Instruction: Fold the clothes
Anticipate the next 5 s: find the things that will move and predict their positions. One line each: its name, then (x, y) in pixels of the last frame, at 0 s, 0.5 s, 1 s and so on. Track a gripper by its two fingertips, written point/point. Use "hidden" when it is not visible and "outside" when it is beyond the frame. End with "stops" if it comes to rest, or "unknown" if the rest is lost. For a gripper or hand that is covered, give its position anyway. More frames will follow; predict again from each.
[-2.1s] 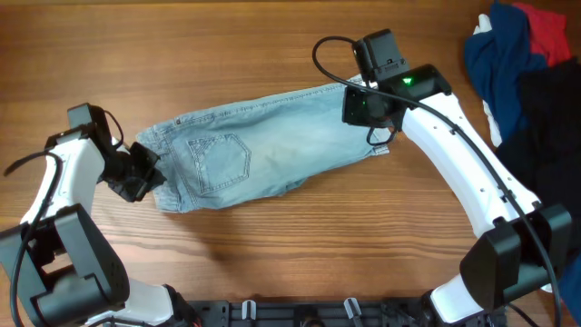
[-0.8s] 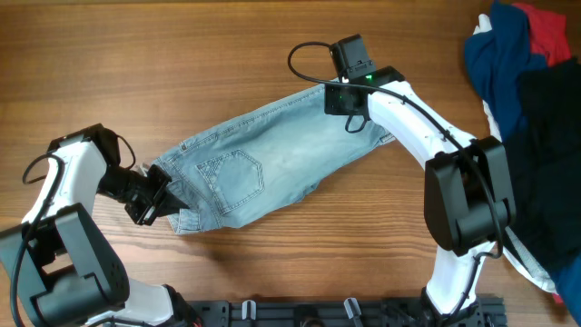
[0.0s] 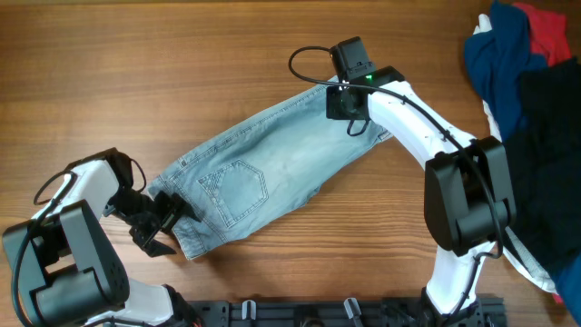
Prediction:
light blue denim shorts: (269, 167) (269, 166) (267, 163) (253, 149) (228, 124) (228, 124) (227, 125) (227, 126) (228, 128) (229, 136) (237, 135)
robot's left gripper: (174, 248)/(196, 220) (171, 240)/(192, 210) (180, 223)/(186, 214) (149, 183)/(150, 181) (113, 193)/(131, 155) (120, 186)/(131, 154) (143, 179)/(143, 178) (153, 189)/(153, 189) (155, 192)/(155, 192) (166, 209)/(167, 209) (175, 240)/(186, 214)
robot's right gripper: (338, 107)/(347, 107) (339, 109)/(348, 108) (340, 112)/(349, 112) (342, 117)/(351, 117) (344, 119)/(352, 118) (345, 120)/(353, 120) (336, 130)/(344, 129) (325, 113)/(331, 113) (319, 115)/(325, 115) stops

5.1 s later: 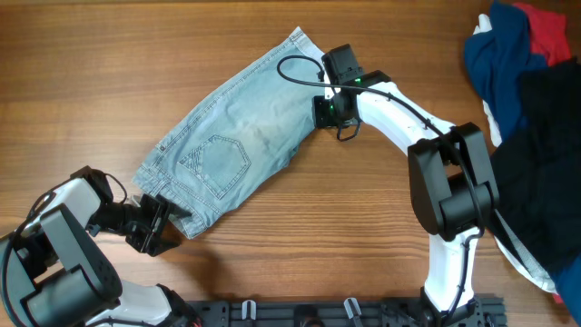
light blue denim shorts: (238, 134) (237, 125) (236, 124) (243, 118) (237, 119) (224, 120) (207, 119) (197, 118) stops
robot's left gripper: (175, 240)/(186, 213) (152, 186)/(158, 160) (147, 198)/(148, 166) (161, 175)/(165, 160) (161, 170)/(161, 169) (143, 167)/(143, 166) (123, 148)/(123, 147) (118, 144)/(119, 143) (118, 144)/(119, 143) (118, 144)/(119, 143) (112, 142)/(113, 141)
robot's right gripper: (319, 120)/(325, 120) (320, 123)/(325, 123) (319, 124)/(325, 124) (320, 126)/(325, 126) (320, 128)/(326, 128) (313, 121)/(319, 120) (291, 75)/(294, 74) (264, 89)/(265, 88) (259, 105)/(261, 104) (268, 119)/(269, 119) (278, 131)/(278, 131)

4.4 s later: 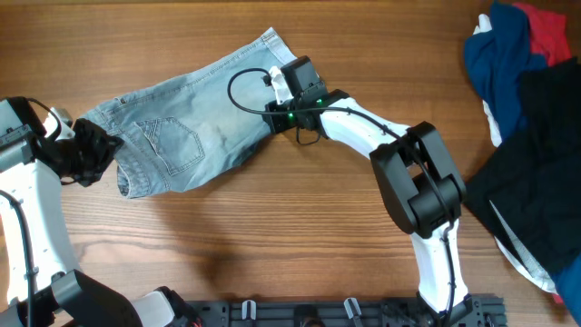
light blue denim shorts: (194, 118) (193, 119) (187, 119) (192, 121) (209, 119) (219, 118) (219, 118) (220, 122) (224, 131) (227, 139) (231, 134)
robot's left gripper: (118, 144)/(119, 143) (114, 144)/(114, 143) (104, 135)/(105, 134) (118, 129)/(119, 129) (153, 125)/(154, 125) (151, 126)/(152, 125) (151, 127)/(152, 126) (151, 129)/(152, 128) (146, 130)/(147, 130) (145, 129)/(146, 128) (154, 118)/(154, 117)
robot's right gripper: (265, 117)/(267, 117) (275, 127)/(276, 127) (285, 145)/(285, 145) (262, 98)/(263, 97) (278, 87)/(278, 87) (304, 71)/(304, 71) (303, 95)/(304, 95) (309, 109)/(309, 109) (320, 137)/(320, 137) (331, 158)/(332, 158) (274, 101)/(274, 101)

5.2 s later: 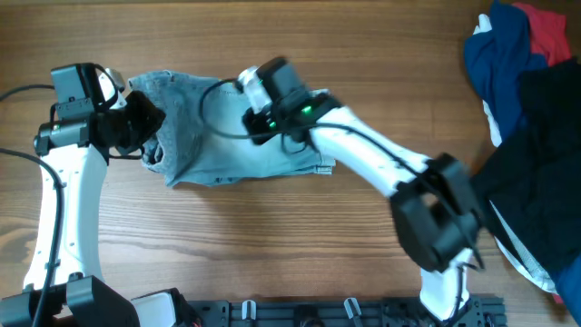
light blue denim shorts: (232, 133) (241, 126) (245, 118) (253, 120) (261, 122) (271, 127) (281, 130) (283, 130) (282, 129) (281, 132) (280, 147)
robot's left gripper: (161, 115)/(162, 115) (177, 107)/(178, 106) (187, 82)/(187, 81) (201, 83)/(201, 82) (214, 86)/(215, 85) (252, 99)/(253, 98) (288, 122)/(317, 107) (235, 86)/(263, 70) (218, 109)/(248, 92) (227, 137)/(240, 130) (238, 188)/(254, 181)
robot's right gripper: (244, 124)/(244, 123) (236, 150)/(236, 150) (235, 152)/(235, 152) (233, 154)/(233, 154) (262, 117)/(262, 117) (325, 86)/(325, 86) (334, 94)/(334, 94) (328, 105)/(329, 105) (321, 130)/(331, 129) (310, 144)/(317, 144) (300, 129)/(307, 129)

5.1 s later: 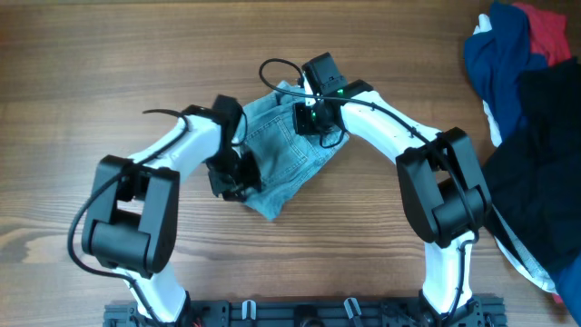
light blue denim shorts: (280, 150) (277, 150) (277, 150) (277, 150) (280, 151) (271, 149) (208, 129) (122, 101) (104, 98) (103, 104) (98, 108)
robot's left gripper: (244, 199)/(258, 192) (227, 161)/(268, 151) (216, 98)/(253, 97) (226, 97)/(259, 98) (243, 122)/(273, 126) (259, 128)/(259, 128) (161, 100)/(161, 100) (70, 93)/(71, 93) (33, 94)/(65, 75) (113, 83)/(150, 64) (164, 107)/(201, 94)
robot's right gripper: (296, 124)/(304, 123) (307, 87)/(317, 85) (324, 79)/(337, 77) (325, 81)/(338, 80) (325, 82)/(338, 80) (326, 82)/(338, 81) (327, 86)/(340, 84) (328, 87)/(341, 85) (328, 88)/(341, 86) (329, 91)/(343, 89) (330, 93)/(343, 91)

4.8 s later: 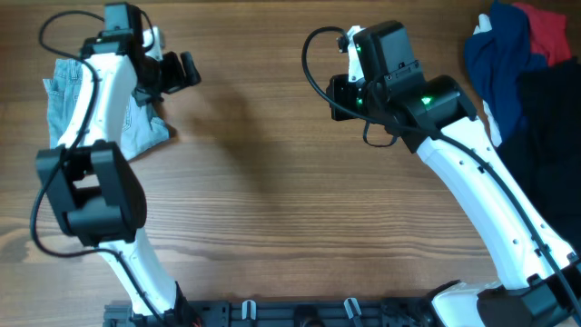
light blue denim shorts: (103, 107) (90, 110) (79, 112) stops
robot's left gripper: (160, 91)/(197, 78) (154, 127)/(192, 112) (124, 138)/(161, 119) (160, 123)/(199, 111) (219, 109)/(260, 108) (206, 123)/(250, 122) (194, 126)/(243, 127) (176, 156)/(228, 163) (174, 161)/(226, 169) stops
robot's right gripper: (330, 92)/(343, 90) (331, 94)/(343, 92) (331, 95)/(343, 93) (322, 90)/(349, 86) (345, 71)/(387, 77) (383, 111)/(424, 118) (399, 155)/(448, 157) (408, 169)/(458, 171) (408, 169)/(458, 172) (420, 157)/(471, 158) (411, 167)/(461, 163)

